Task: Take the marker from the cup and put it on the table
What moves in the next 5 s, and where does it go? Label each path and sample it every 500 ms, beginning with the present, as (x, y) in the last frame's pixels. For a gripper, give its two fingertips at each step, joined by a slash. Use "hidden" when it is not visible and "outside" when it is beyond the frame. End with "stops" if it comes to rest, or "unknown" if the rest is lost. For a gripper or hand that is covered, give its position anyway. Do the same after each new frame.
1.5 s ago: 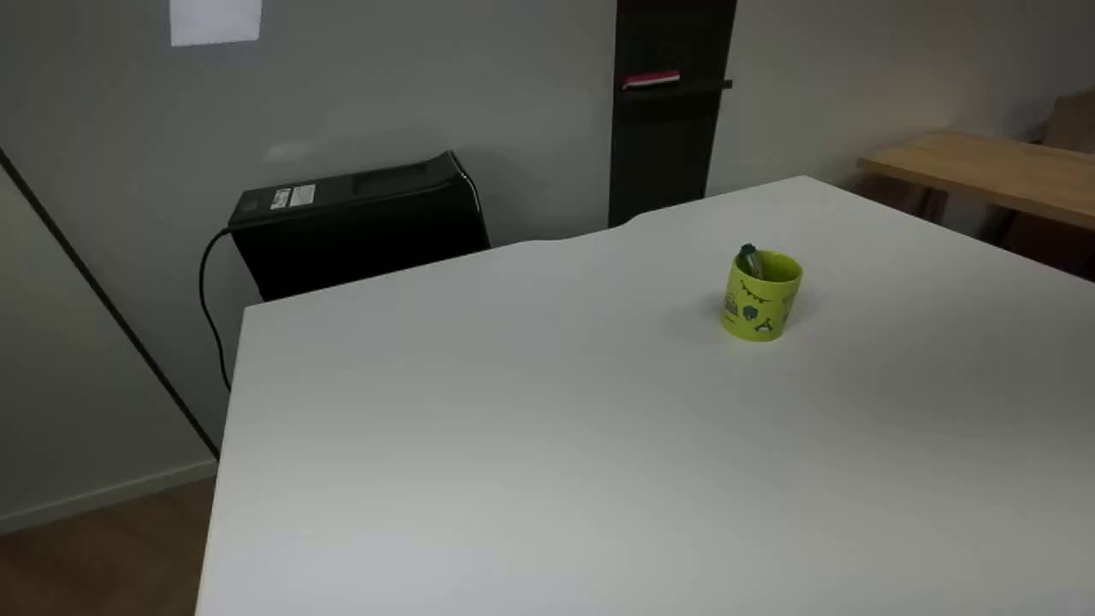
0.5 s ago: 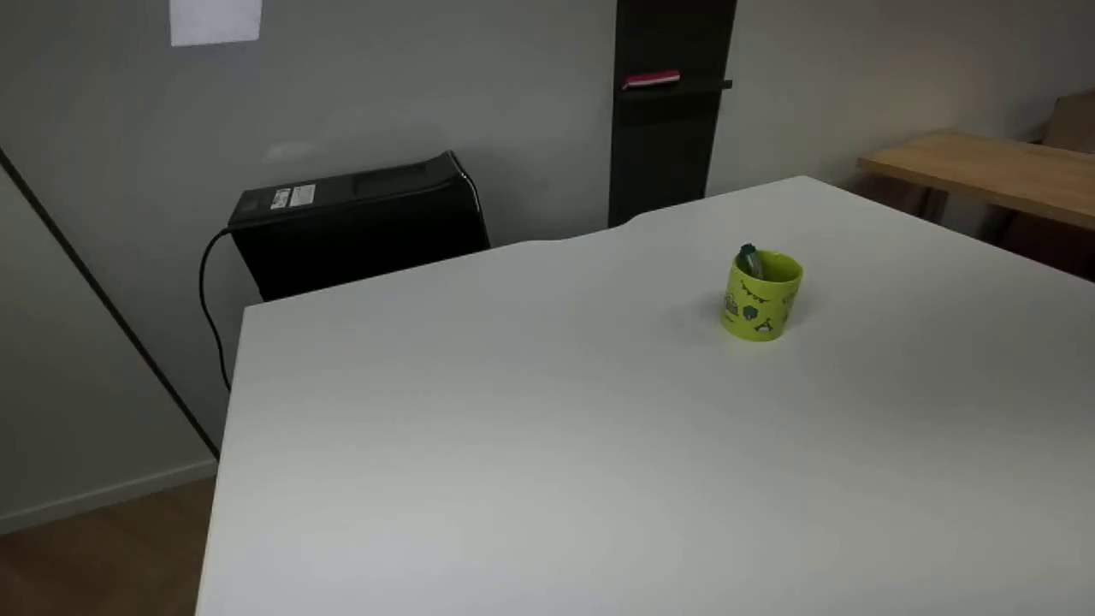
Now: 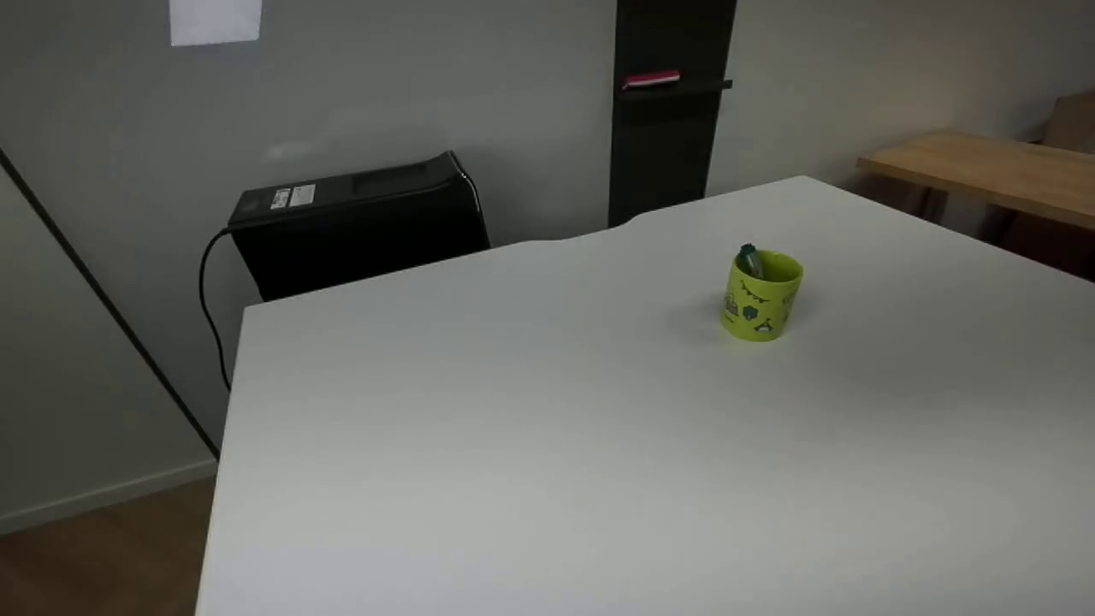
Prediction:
gripper: outside (1047, 90)/(965, 83) (949, 95)/(886, 88) (937, 97)/(875, 91) (930, 126)/(879, 130) (890, 149)/(846, 159) (830, 179)/(789, 191) (778, 186)/(738, 200) (771, 205)/(730, 218) (775, 220)/(734, 234) (782, 230)/(739, 245)

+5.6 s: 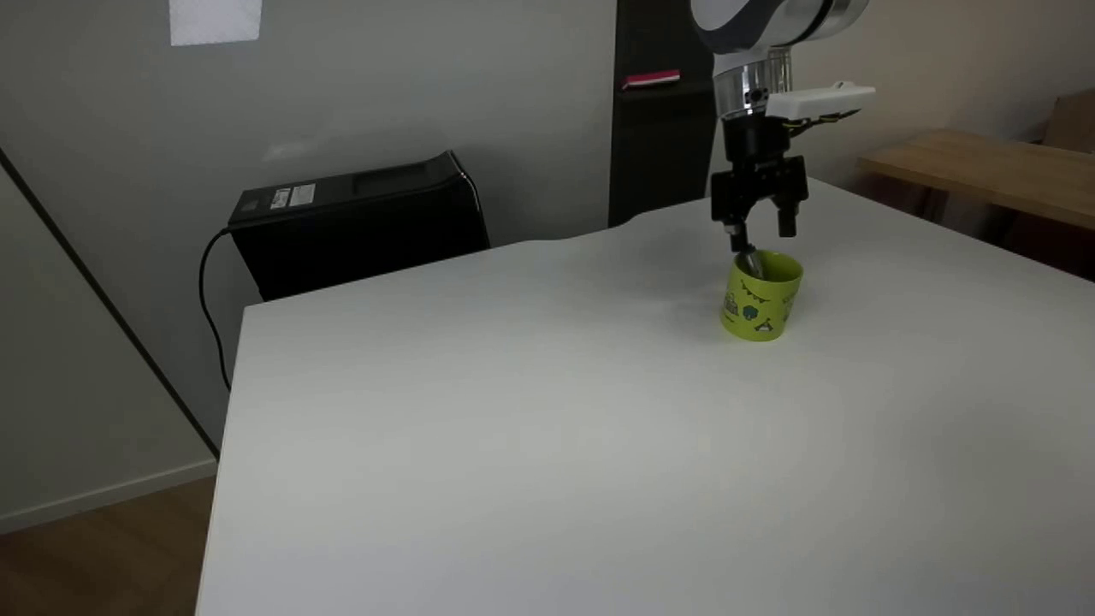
green-capped marker: (758, 282) (761, 282) (773, 276) (786, 269) (767, 226) (725, 163) (673, 181) (615, 240) (601, 282) (633, 304) (677, 322)
gripper: (786, 238)/(742, 253) (786, 246)/(751, 258) (782, 253)/(770, 258) (794, 243)/(782, 248) (786, 197)/(773, 201) (751, 123)/(737, 127) (640, 140)/(627, 144) (590, 213)/(578, 219) (610, 265)/(598, 271) (637, 293)/(625, 301) (708, 350)/(695, 358)

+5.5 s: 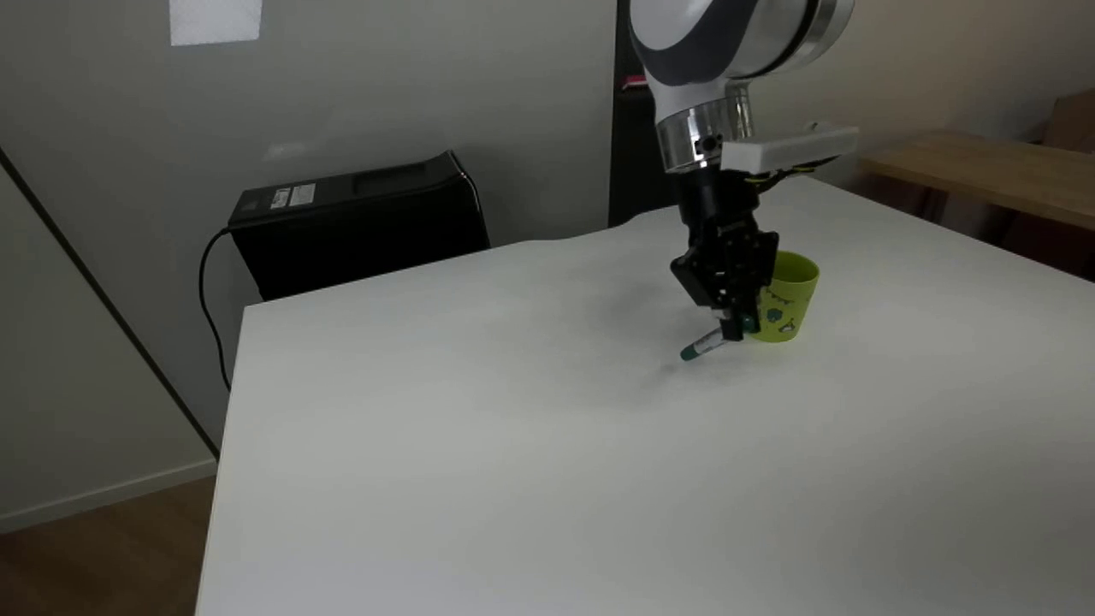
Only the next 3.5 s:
green-capped marker: (719, 339) (704, 335) (689, 332) (677, 329) (688, 337) (678, 332) (671, 327) (673, 344)
gripper: (749, 333)/(735, 340) (682, 302)/(670, 310) (686, 318)/(674, 327) (708, 333)/(697, 342) (731, 344)/(719, 354) (707, 334)/(696, 343) (701, 331)/(689, 340) (708, 326)/(684, 344)

